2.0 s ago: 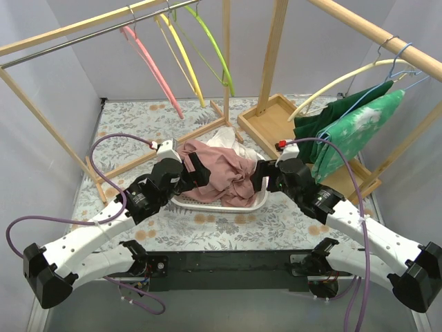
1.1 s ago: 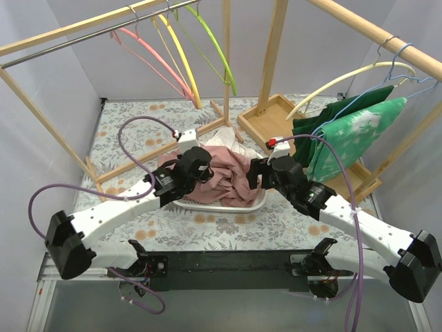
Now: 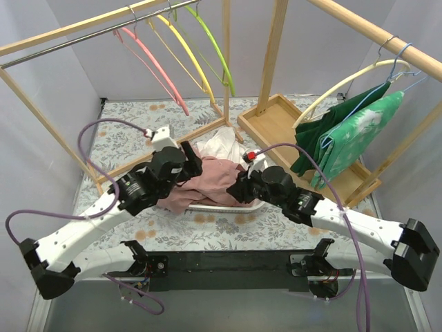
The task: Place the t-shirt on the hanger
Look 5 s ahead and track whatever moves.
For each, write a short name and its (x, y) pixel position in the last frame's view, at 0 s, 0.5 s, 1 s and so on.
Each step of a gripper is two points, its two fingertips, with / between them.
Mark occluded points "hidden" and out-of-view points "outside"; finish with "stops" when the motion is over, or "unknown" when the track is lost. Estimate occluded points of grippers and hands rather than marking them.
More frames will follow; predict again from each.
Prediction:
pink t-shirt: (204, 181) (206, 180) (203, 178) (204, 180) (206, 180) (205, 180) (205, 179) (206, 176) (204, 120) (215, 128) (223, 194)
white garment: (226, 150) (229, 151) (229, 151) (231, 154) (231, 154) (231, 154) (231, 154) (231, 159) (230, 169) (224, 167) (206, 154)
robot's left gripper: (185, 165)/(200, 160) (227, 178)/(239, 178) (228, 184)/(233, 184) (203, 174)/(205, 174) (183, 180)/(184, 180) (183, 179)/(184, 178) (185, 176)/(186, 176) (186, 135)/(187, 135) (147, 47)/(148, 47) (178, 100)/(179, 100) (174, 185)/(184, 183)
robot's right gripper: (227, 189)/(231, 186) (260, 187)/(271, 186) (263, 189)/(277, 188) (254, 188)/(268, 185) (242, 190)/(255, 186) (238, 202)/(251, 195) (240, 200)/(247, 196) (239, 139)/(239, 139) (255, 42)/(255, 42) (258, 91)/(258, 91) (244, 178)/(244, 178)

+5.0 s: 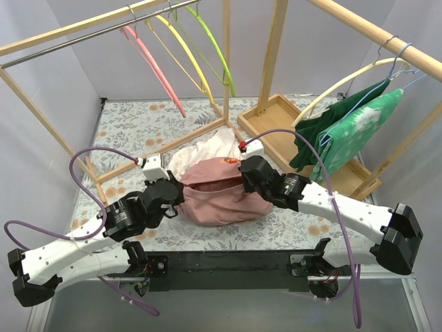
pink hanger: (151, 66) (151, 66) (150, 66) (147, 66) (143, 66) (143, 69) (142, 67) (140, 72) (139, 99) (143, 128) (161, 160)
robot's left gripper: (178, 183)/(182, 183) (150, 135)/(167, 128) (161, 66)/(186, 57) (153, 70)/(175, 64) (134, 66)/(158, 58) (135, 73)/(151, 68) (141, 66)/(144, 65) (136, 73)/(140, 72) (132, 103)/(136, 103) (140, 132)/(143, 132) (156, 178)/(159, 180)
robot's right gripper: (245, 177)/(245, 177) (241, 177)/(241, 177) (237, 180)/(237, 180) (237, 184)/(237, 184) (237, 186)/(237, 186) (238, 189)/(238, 189) (238, 190)/(238, 190) (239, 190)/(239, 190) (240, 189)/(240, 189) (240, 188)/(240, 188) (244, 185)/(244, 185)

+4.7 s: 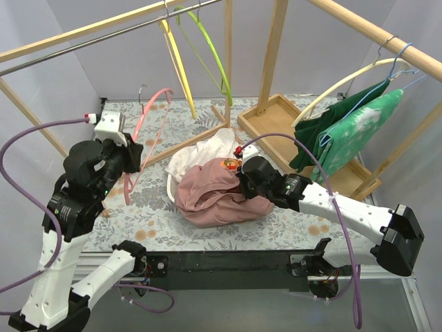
pink t-shirt: (221, 194) (221, 194) (222, 194) (223, 194) (224, 194) (226, 191) (228, 189) (223, 187) (220, 189) stops
pink hanger: (145, 139) (170, 173) (184, 190) (185, 192) (185, 192) (191, 188) (197, 182) (197, 178) (200, 179) (209, 181) (217, 181)
robot's left gripper: (139, 144)/(142, 145) (162, 187)/(164, 190) (170, 197)/(172, 200) (169, 195)/(170, 199) (169, 197)/(170, 201) (174, 190)/(176, 193) (182, 189)/(184, 193) (187, 184)/(189, 187) (186, 185)/(188, 188) (198, 187)/(200, 188) (207, 189)/(209, 191)
robot's right gripper: (240, 186)/(240, 186) (246, 184)/(246, 184) (250, 177)/(250, 177) (249, 178)/(249, 178) (248, 175)/(248, 175) (246, 172)/(246, 172) (239, 151)/(239, 151) (220, 145)/(220, 145) (210, 157)/(210, 157) (218, 187)/(230, 172) (206, 172)/(220, 159)

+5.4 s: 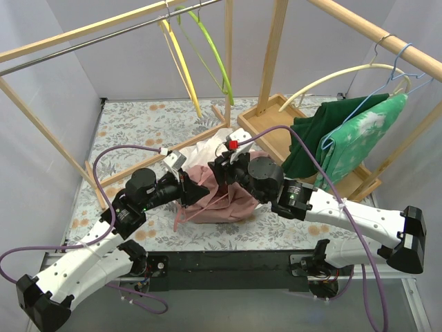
pink t-shirt: (221, 192) (220, 193) (221, 194) (222, 194) (223, 194) (225, 192) (230, 189) (228, 183) (226, 180) stops
pink hanger: (219, 183) (217, 182) (228, 185) (228, 185) (228, 185) (231, 179) (236, 169) (233, 159) (228, 154) stops
robot's left gripper: (208, 189)/(209, 191) (205, 185)/(210, 189) (195, 168)/(209, 170) (194, 196)/(206, 197) (203, 202)/(213, 203) (194, 192)/(195, 192) (191, 190)/(192, 190) (187, 191)/(188, 191) (180, 196)/(182, 195) (176, 190)/(178, 190) (177, 189)/(179, 189)
robot's right gripper: (208, 162)/(222, 153) (216, 157)/(216, 157) (229, 164)/(230, 164) (230, 162)/(230, 161) (230, 162)/(230, 161) (234, 156)/(234, 156) (246, 140)/(246, 140) (246, 129)/(246, 129) (245, 123)/(245, 123) (246, 120)/(247, 120) (250, 121)/(251, 121)

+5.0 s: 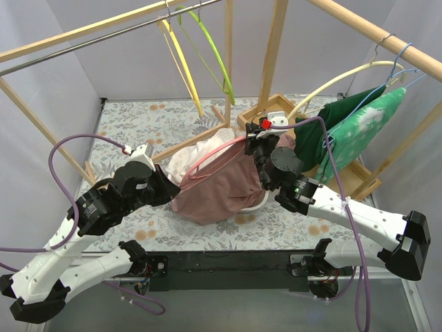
pink t-shirt: (224, 181) (221, 181) (219, 176) (216, 171) (212, 174) (215, 182) (216, 186) (213, 188) (209, 190) (207, 190) (203, 182)
pink hanger: (231, 154) (230, 154) (223, 150) (218, 144) (214, 148) (221, 153) (218, 158) (212, 159) (204, 161) (200, 162) (186, 154)
robot's left gripper: (177, 189)/(179, 189) (170, 182)/(171, 182) (171, 174)/(172, 174) (182, 144)/(183, 144) (197, 138)/(206, 140) (178, 150)/(193, 157) (189, 175)/(203, 183) (188, 182)/(191, 183) (181, 186)/(184, 188) (174, 190)/(177, 192) (159, 185)/(162, 187)
robot's right gripper: (251, 121)/(251, 121) (250, 122)/(251, 122) (239, 119)/(240, 119) (226, 111)/(226, 111) (214, 122)/(215, 122) (221, 127)/(222, 126) (217, 133)/(217, 133) (207, 142)/(221, 133) (214, 153)/(228, 143) (215, 157)/(215, 157) (239, 120)/(239, 120)

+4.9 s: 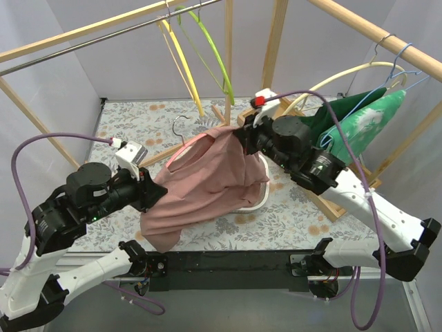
pink t-shirt: (205, 184) (190, 179) (167, 177) (149, 165) (137, 156) (133, 159) (125, 162) (114, 159) (100, 152) (96, 154) (107, 160)
pink hanger: (190, 155) (170, 152) (146, 148) (123, 134) (108, 124) (108, 124) (94, 125) (75, 123) (54, 118) (57, 119) (71, 121)
robot's left gripper: (165, 187)/(168, 189) (147, 187)/(149, 189) (115, 188)/(118, 190) (79, 178)/(82, 181) (89, 165)/(92, 167) (94, 162)/(98, 162) (92, 160)/(96, 160) (75, 157)/(79, 156) (58, 152)/(62, 151) (61, 153)/(65, 151) (72, 152)/(77, 151)
robot's right gripper: (234, 130)/(234, 130) (227, 143)/(243, 134) (224, 182)/(239, 165) (200, 199)/(210, 182) (180, 196)/(192, 182) (174, 166)/(174, 166) (123, 139)/(123, 139) (106, 139)/(106, 139) (101, 131)/(101, 131) (128, 157)/(128, 157) (138, 178)/(152, 164)

